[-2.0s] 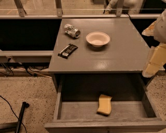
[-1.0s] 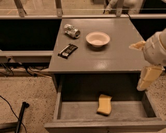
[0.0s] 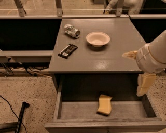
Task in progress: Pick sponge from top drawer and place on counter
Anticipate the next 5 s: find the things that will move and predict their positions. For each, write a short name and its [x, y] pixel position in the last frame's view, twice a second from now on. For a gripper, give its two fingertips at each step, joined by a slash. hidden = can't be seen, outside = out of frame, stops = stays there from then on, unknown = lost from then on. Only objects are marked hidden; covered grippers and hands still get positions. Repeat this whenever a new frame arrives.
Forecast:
robot gripper: [122, 55]/[139, 95] [118, 64]/[141, 103] [111, 68]/[140, 103] [103, 80]/[140, 105] [101, 86]/[141, 106] [98, 93]/[136, 106] [97, 103]/[132, 108] [97, 105]/[131, 106] [95, 105]/[128, 107] [93, 105]/[125, 108] [91, 105]/[121, 107]

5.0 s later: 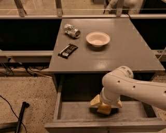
yellow sponge: [105, 105] [105, 105] [106, 104] [106, 104] [107, 103] [111, 97] [114, 91] [116, 87] [117, 83] [121, 71] [128, 61]
robot gripper: [91, 105]/[121, 107] [95, 105]/[117, 107] [97, 104]/[115, 106] [98, 104]/[115, 105] [99, 103]/[114, 104] [102, 97]/[117, 98] [105, 91]/[121, 91] [106, 88]/[122, 87] [107, 85]/[123, 83] [111, 74]/[127, 72] [117, 63]/[134, 62]

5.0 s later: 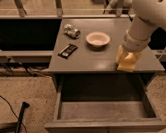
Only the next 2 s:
yellow sponge: [128, 61] [132, 58] [132, 59] [131, 58] [130, 57]
robot gripper: [117, 63]/[134, 62] [122, 58]/[138, 61] [123, 57]/[138, 62] [122, 56]/[137, 61] [121, 56]/[136, 61]

